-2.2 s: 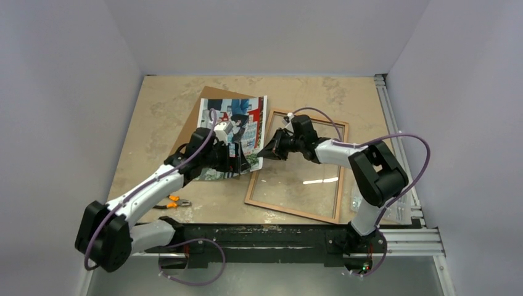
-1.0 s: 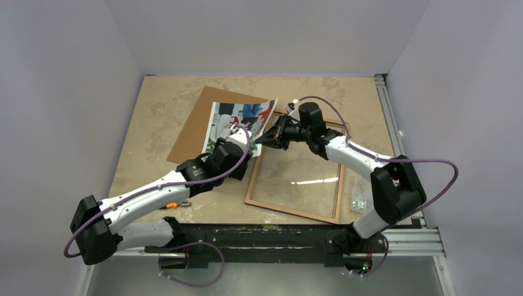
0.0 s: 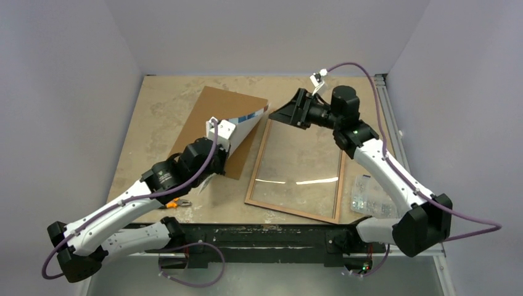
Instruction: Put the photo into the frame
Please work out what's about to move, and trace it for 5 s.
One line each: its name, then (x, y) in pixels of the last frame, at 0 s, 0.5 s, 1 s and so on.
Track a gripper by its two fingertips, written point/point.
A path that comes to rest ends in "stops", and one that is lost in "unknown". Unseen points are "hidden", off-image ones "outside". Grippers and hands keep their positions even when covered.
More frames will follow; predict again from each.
printed photo with white back: (231, 146) (228, 167) (226, 176) (223, 177) (223, 177) (225, 173) (235, 160) (252, 147) (289, 163) (298, 167) (307, 159)
robot's left gripper: (229, 153)/(229, 153) (232, 175)/(232, 175) (232, 178)/(232, 178) (230, 177)/(230, 177) (226, 174)/(226, 174) (220, 162)/(229, 171) (211, 147)/(227, 161) (203, 141)/(219, 156) (217, 144)/(234, 157) (228, 146)/(246, 157) (233, 153)/(254, 157)
robot's right gripper: (270, 116)/(278, 119) (268, 130)/(272, 114) (254, 173)/(247, 149) (248, 174)/(243, 156) (245, 165)/(245, 162) (244, 159)/(244, 159) (243, 138)/(243, 138) (259, 108)/(259, 108) (303, 109)/(303, 109) (320, 117)/(320, 117) (340, 112)/(340, 112)

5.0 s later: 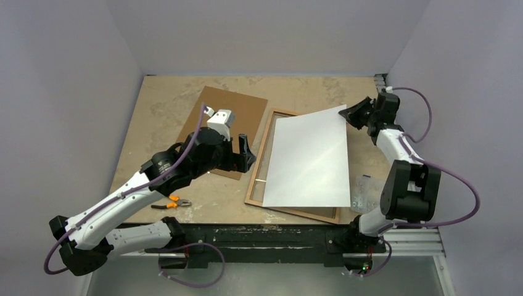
printed photo with white back: (308, 159) (303, 160) stops
robot's left gripper: (233, 153)/(255, 158) (232, 154)/(254, 159) (231, 154)/(254, 159) (231, 156)/(254, 160) (236, 174)/(257, 174) (253, 181)/(269, 178) (257, 182)/(272, 178) (231, 160)/(250, 158) (217, 162)/(231, 161) (219, 169)/(232, 167) (228, 173)/(243, 168)
robot's right gripper: (341, 112)/(341, 112) (339, 118)/(339, 118) (344, 124)/(344, 124) (336, 118)/(341, 128) (342, 124)/(350, 136) (337, 142)/(347, 152) (330, 133)/(341, 143) (326, 127)/(340, 136) (290, 143)/(305, 148) (265, 153)/(280, 155) (250, 152)/(265, 153)

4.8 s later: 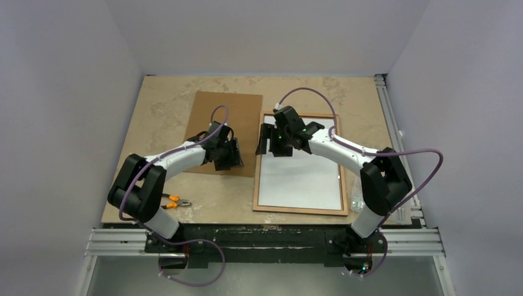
brown backing board: (222, 133) (222, 134) (222, 134) (222, 134) (222, 134) (223, 134) (229, 134) (234, 135) stops
robot's left gripper: (232, 169)/(242, 166) (205, 157)/(223, 149) (178, 167)/(197, 154) (170, 169)/(190, 158) (176, 166)/(196, 156) (180, 165)/(197, 156) (189, 165)/(207, 158) (212, 168)/(230, 163) (189, 163)/(205, 153) (186, 162)/(203, 152) (193, 165)/(211, 158)
robot's right gripper: (257, 153)/(272, 155) (240, 152)/(254, 153) (235, 160)/(252, 159) (245, 157)/(261, 157) (241, 156)/(257, 158) (240, 155)/(254, 158) (246, 147)/(260, 150) (263, 155)/(277, 158) (260, 155)/(274, 159) (256, 154)/(270, 158) (255, 155)/(269, 159)

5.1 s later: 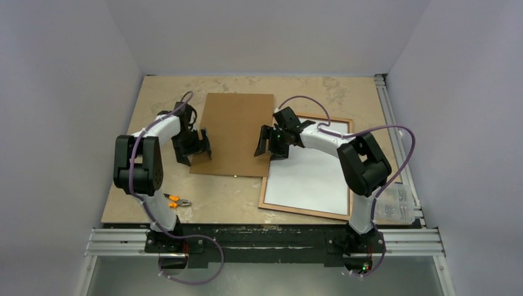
brown backing board: (235, 134) (239, 136) (241, 133) (245, 150) (246, 153) (245, 150) (247, 143) (254, 135) (249, 142) (243, 145) (234, 147)
robot's left gripper: (193, 165)/(211, 159) (200, 168)/(218, 163) (208, 169)/(225, 163) (211, 177)/(228, 171) (212, 179)/(229, 173) (213, 180)/(229, 172) (213, 172)/(231, 165) (215, 148)/(231, 143) (214, 140)/(230, 133) (209, 142)/(226, 134) (201, 144)/(218, 135)
robot's right gripper: (255, 155)/(269, 159) (263, 159)/(270, 163) (268, 156)/(268, 156) (278, 171)/(293, 175) (277, 162)/(285, 167) (274, 152)/(275, 152) (268, 138)/(268, 138) (272, 125)/(272, 125) (263, 121)/(263, 121) (247, 134)/(247, 134) (234, 139)/(234, 139)

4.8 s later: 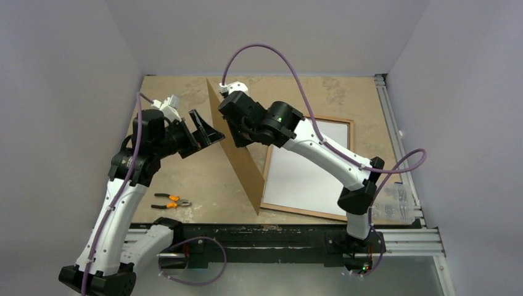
brown backing board: (237, 146) (230, 150) (227, 155) (226, 161) (214, 160) (228, 152) (242, 145) (255, 141) (283, 135) (317, 149) (316, 149)
robot's left gripper: (206, 144)/(223, 135) (199, 141)/(216, 131) (200, 140)/(216, 129) (206, 146)/(208, 145) (193, 145)/(193, 145) (200, 132)/(200, 132) (209, 128)/(209, 128) (205, 129)/(214, 123) (215, 148)/(229, 139) (249, 158)/(266, 154) (259, 169)/(270, 168)
robot's right gripper: (238, 137)/(238, 137) (229, 145)/(230, 145) (217, 164)/(231, 157) (217, 161)/(231, 157) (241, 145)/(252, 145) (277, 137)/(288, 143) (289, 133)/(287, 136) (291, 136)/(291, 136) (306, 120)/(306, 120) (335, 134)/(335, 134) (334, 135)/(334, 135)

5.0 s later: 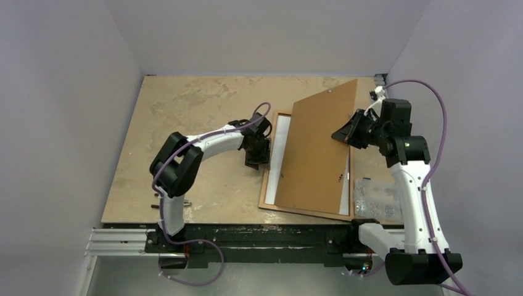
printed photo with white back: (309, 164) (295, 166) (286, 168) stops
brown backing board: (316, 149) (299, 148) (292, 150) (289, 154) (287, 158) (285, 161) stops
wooden picture frame: (309, 164) (295, 167) (286, 168) stops
robot's left gripper: (260, 168)/(269, 168) (252, 172)/(252, 172) (238, 177)/(246, 175) (235, 171)/(240, 170) (238, 173)/(241, 172) (240, 171)/(243, 170) (240, 171)/(243, 170) (240, 171)/(242, 170) (240, 171)/(242, 170) (240, 171)/(242, 170) (235, 172)/(247, 168)
robot's right gripper: (333, 134)/(333, 134) (321, 131)/(321, 131) (313, 133)/(313, 133) (308, 138)/(308, 138) (305, 142)/(305, 142) (299, 147)/(304, 152) (294, 150)/(306, 155) (296, 154)/(311, 158) (299, 153)/(316, 157) (299, 152)/(317, 155) (302, 152)/(323, 152)

